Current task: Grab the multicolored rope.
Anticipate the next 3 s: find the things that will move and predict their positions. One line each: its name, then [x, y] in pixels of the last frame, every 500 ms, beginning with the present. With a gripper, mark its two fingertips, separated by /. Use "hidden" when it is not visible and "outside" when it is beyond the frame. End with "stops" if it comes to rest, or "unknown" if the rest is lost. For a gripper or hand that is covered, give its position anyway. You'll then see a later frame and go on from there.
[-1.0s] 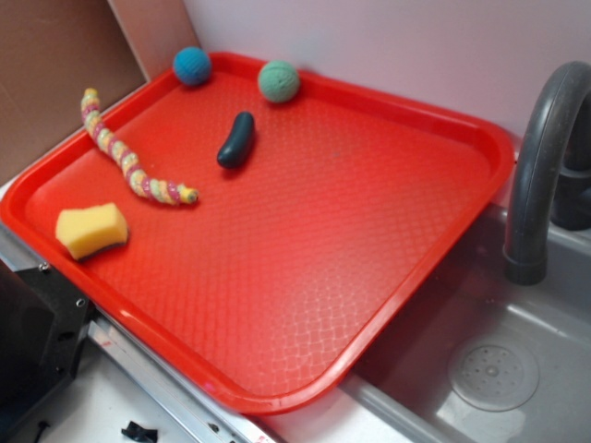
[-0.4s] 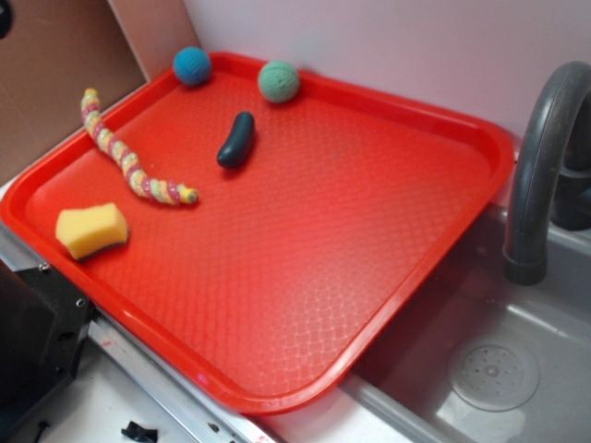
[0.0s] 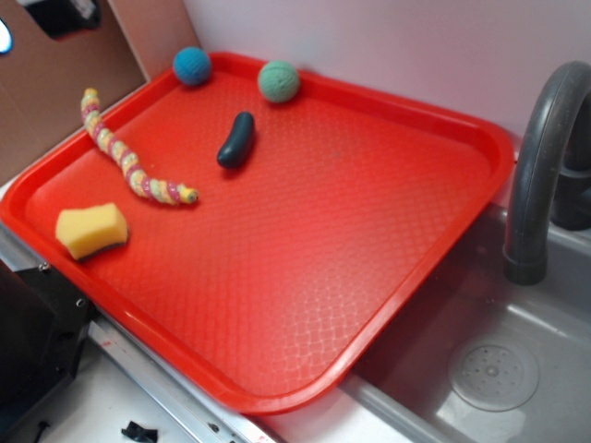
multicolored rope: [128, 161] [128, 161] [128, 161] [128, 161] [130, 160] [129, 160] [144, 118]
robot's right gripper: [7, 41]/[78, 22] [71, 114]/[134, 74] [97, 160]/[149, 120] [112, 187]/[166, 153] [121, 183]/[169, 157] [134, 175]/[158, 163] [119, 115]/[146, 111]

